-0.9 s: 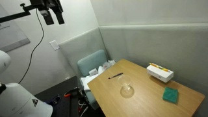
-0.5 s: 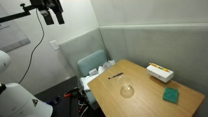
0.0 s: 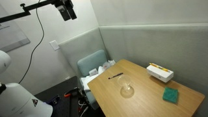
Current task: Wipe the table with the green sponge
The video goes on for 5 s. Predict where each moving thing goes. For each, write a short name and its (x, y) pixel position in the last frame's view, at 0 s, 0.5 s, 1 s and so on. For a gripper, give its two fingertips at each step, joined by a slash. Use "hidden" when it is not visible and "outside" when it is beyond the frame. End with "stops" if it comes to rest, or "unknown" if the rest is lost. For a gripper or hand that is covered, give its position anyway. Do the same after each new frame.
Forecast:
gripper: (71, 19)/(76, 18) (109, 33)/(106, 27) (126, 48)/(121, 39) (134, 55)/(127, 45) (148, 72)/(140, 60) (160, 83)/(151, 69) (173, 94)/(163, 78) (176, 100)/(168, 84) (173, 103)/(167, 87) (170, 103)/(166, 89) (169, 99)/(167, 93)

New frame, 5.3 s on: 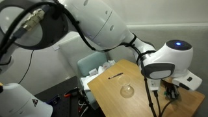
green sponge: (171, 94) (158, 96) hidden hidden (154, 113) hidden hidden hidden hidden (164, 102) (165, 97)
gripper: (169, 96)/(168, 94) (155, 98)/(155, 97) (136, 111)/(136, 110) outside (150, 116)/(150, 115) outside outside outside outside (161, 112)/(161, 110) (162, 97)/(162, 95)

